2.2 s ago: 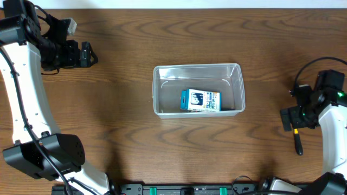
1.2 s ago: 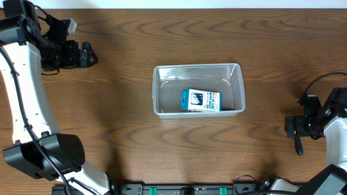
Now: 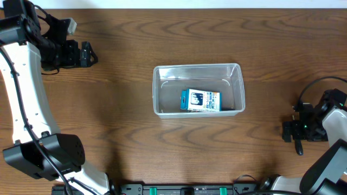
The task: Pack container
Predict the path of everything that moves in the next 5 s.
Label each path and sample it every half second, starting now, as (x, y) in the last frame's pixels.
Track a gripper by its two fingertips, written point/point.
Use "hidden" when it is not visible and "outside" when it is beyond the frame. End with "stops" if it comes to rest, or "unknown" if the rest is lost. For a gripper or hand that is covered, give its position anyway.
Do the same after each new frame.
black and yellow screwdriver: (297, 136) (297, 136) (297, 136) (297, 136) (297, 136) (297, 136) (297, 130) (289, 93) (253, 68) (212, 67) (204, 84)
right gripper: (286, 133)/(313, 131) (286, 133)/(314, 132) (285, 134)/(313, 133) (287, 134)/(311, 133) (290, 134)/(305, 133) (294, 134)/(299, 133) (294, 129)/(300, 128) (286, 94)/(292, 92) (252, 72)/(257, 68) (213, 73)/(217, 68) (207, 88)/(209, 83)

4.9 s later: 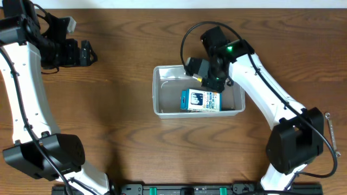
black and yellow screwdriver: (203, 82) (205, 89) (203, 93) (201, 98) (202, 96) stops
right gripper: (206, 87)/(209, 82) (208, 92)/(210, 88) (207, 95)/(210, 87) (205, 91)/(212, 77) (258, 78)/(279, 68) (299, 73)/(324, 79) (311, 64)/(328, 93) outside outside outside outside

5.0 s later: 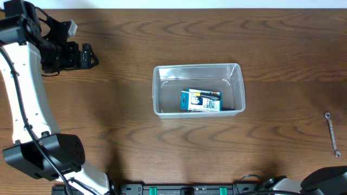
right gripper: outside outside outside outside outside (334, 125)/(346, 136) (340, 109)/(346, 122) (325, 113)/(346, 121) (321, 124)/(346, 128) (320, 128)/(346, 128) (319, 126)/(345, 124)

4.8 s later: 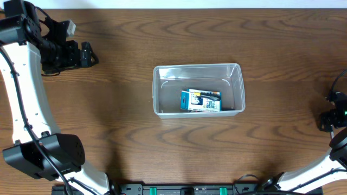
small silver wrench: (332, 134) (332, 134) (332, 134) (332, 134) (332, 134) (332, 134) (332, 134) (332, 131) (328, 106) (287, 64) (227, 60)
right gripper: (320, 126)/(345, 125) (319, 125)/(344, 123) (314, 127)/(340, 125) (317, 126)/(342, 124) (318, 126)/(343, 125) (320, 128)/(341, 126) (325, 128)/(336, 127) (328, 124)/(333, 124) (325, 100)/(330, 99) (283, 61)/(288, 58) (225, 62)/(228, 58)

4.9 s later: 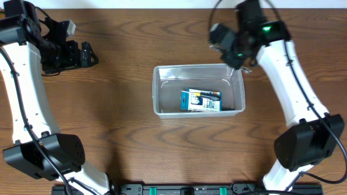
black and yellow screwdriver: (202, 95) (202, 95) (202, 95) (202, 95) (181, 86) stops
small silver wrench: (231, 59) (211, 63) (211, 67) (212, 72) (201, 88) stops
right gripper: (229, 61)/(232, 57) (212, 66)/(214, 61) (213, 70)/(215, 65) (215, 74)/(216, 69) (216, 83)/(217, 73) (214, 74)/(225, 61) (231, 84)/(250, 74) (263, 111)/(291, 110) (279, 123)/(311, 126) (284, 127)/(318, 129) (289, 130)/(325, 132)

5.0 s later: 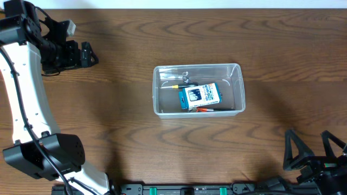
right gripper: (289, 130)/(325, 132) (297, 124)/(337, 126) (302, 118)/(345, 120) (289, 111)/(336, 111) (273, 105)/(314, 104) (265, 105)/(303, 104) (255, 108)/(288, 106) stops

